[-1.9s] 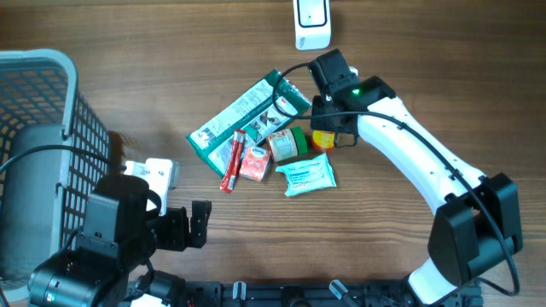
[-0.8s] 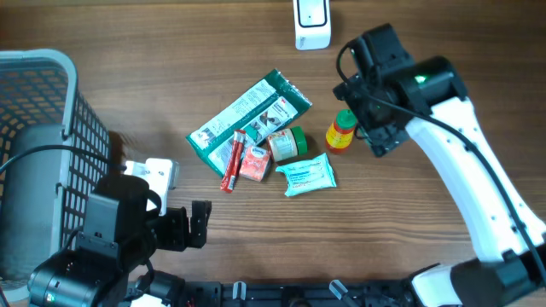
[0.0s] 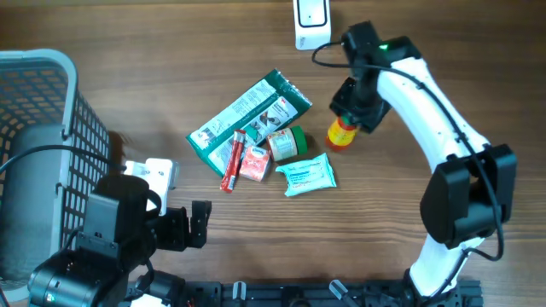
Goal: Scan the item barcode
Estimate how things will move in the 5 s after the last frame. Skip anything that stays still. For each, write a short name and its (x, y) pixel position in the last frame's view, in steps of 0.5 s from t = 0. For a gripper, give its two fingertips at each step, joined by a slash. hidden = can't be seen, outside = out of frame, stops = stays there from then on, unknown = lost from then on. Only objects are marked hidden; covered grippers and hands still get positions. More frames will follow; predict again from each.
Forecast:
red sauce bottle with yellow label and green cap: (343, 130) (354, 136) (354, 136) (351, 136) (351, 132) (351, 128) (350, 125) (348, 125) (346, 125) (329, 143) (313, 162)
robot's right gripper: (340, 115)/(360, 127) (341, 101)/(384, 109) (353, 111)/(370, 146) (349, 120)/(362, 132) (348, 115)/(367, 111) (337, 123)/(376, 114) (390, 75)/(409, 115) (345, 110)/(363, 144) (332, 119)/(343, 137) (325, 111)/(328, 130) (268, 164)/(275, 172)

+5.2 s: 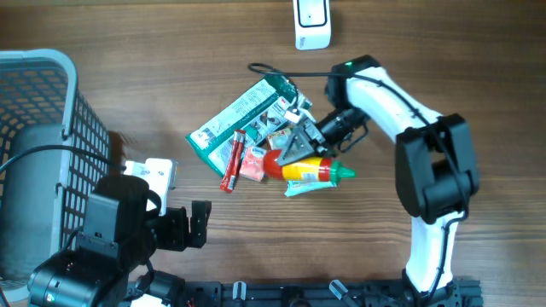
red sauce bottle with yellow label and green cap: (306, 169) (320, 113) (333, 58) (405, 49) (491, 51) (534, 131) (541, 153) stops
robot's right gripper: (283, 163)/(292, 169) (386, 80)/(407, 92) (346, 34)/(366, 44) outside (470, 8)/(491, 19) outside outside (290, 78)/(336, 80) (286, 126)/(304, 160) (295, 131)/(309, 150) (347, 71)/(373, 83)

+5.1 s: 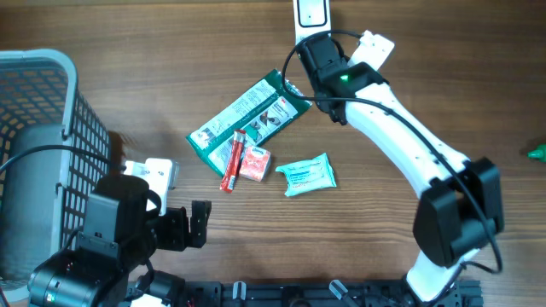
small jar with green lid: hidden hidden (359, 109) (358, 114) (366, 128) (366, 132) (359, 117) (357, 114) (357, 114) (357, 114) (346, 125)
robot's right gripper: (356, 70)/(380, 84) (348, 89)/(380, 110) (360, 88)/(375, 125) (352, 103)/(366, 123) (347, 131)/(386, 128) (356, 108)/(370, 142) (352, 113)/(371, 130) (342, 94)/(381, 107) (346, 102)/(372, 130) (344, 105)/(366, 130) (335, 115)/(354, 130)

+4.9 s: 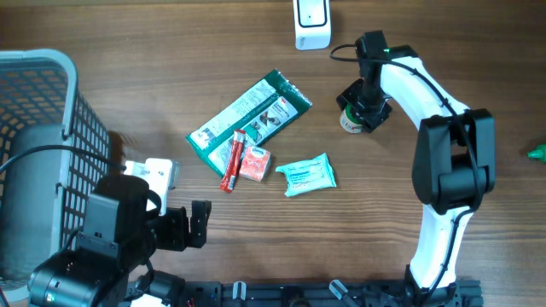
small jar with green lid: (356, 115) (321, 153) hidden hidden hidden hidden (532, 104) (538, 123) stops
teal wipes packet: (307, 175) (307, 175) (307, 175) (307, 175) (307, 175) (307, 175) (307, 175) (307, 175) (307, 175) (309, 174) (307, 160)
robot's right gripper: (345, 111)/(363, 129) (305, 151)/(328, 163) (267, 183)/(293, 189) (292, 57)/(323, 53) (298, 3)/outside outside (523, 97)/(536, 119) outside (307, 93)/(351, 100) (283, 187)/(315, 176) (305, 176)/(306, 175)

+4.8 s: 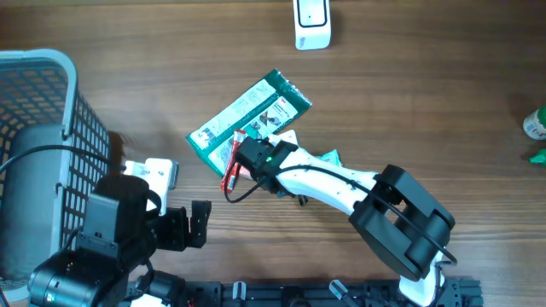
teal wipes packet: (314, 172) (292, 135) (281, 138) (282, 138) (291, 137) (299, 136) (274, 145) (264, 133) (260, 127) (262, 122) (257, 116)
robot's left gripper: (159, 200)/(209, 206) (159, 200)/(209, 206) (159, 200)/(209, 206) (159, 200)/(209, 206) (197, 149)/(237, 159) (218, 97)/(235, 97) (238, 110)/(245, 113) (240, 114)/(241, 118) (239, 113)/(240, 114) (239, 109)/(240, 109) (234, 110)/(234, 109)
robot's right gripper: (303, 176)/(311, 172) (291, 134)/(291, 133) (285, 136)/(285, 136) (284, 129)/(284, 129) (296, 116)/(296, 116) (315, 124)/(315, 125) (289, 146)/(288, 145) (264, 138)/(264, 137) (279, 119)/(276, 116) (301, 103)/(299, 100) (319, 162)/(325, 112)

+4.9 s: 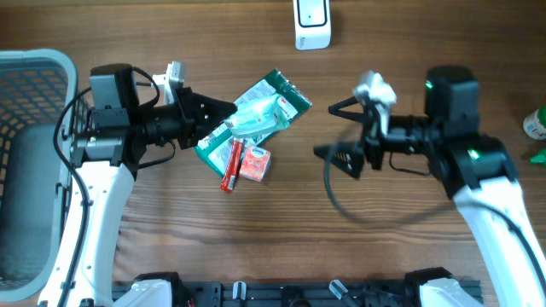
teal wipes packet: (257, 117) (259, 113) (261, 104) (274, 105) (324, 144) (339, 150) (330, 56) hidden hidden (529, 87) (536, 96)
robot's left gripper: (234, 110)/(235, 109) (237, 112)/(237, 111) (235, 112)/(236, 109) (230, 126)/(241, 104) (169, 194)/(215, 180) stops
robot's right gripper: (318, 152)/(329, 111) (279, 130)/(271, 92) (256, 120)/(256, 115) (271, 103)/(271, 102) (325, 152)/(327, 151) (349, 167)/(350, 165) (334, 38)/(336, 36) (319, 13)/(321, 11) (502, 18)/(505, 16) (530, 87)/outside (357, 27)/(390, 35)

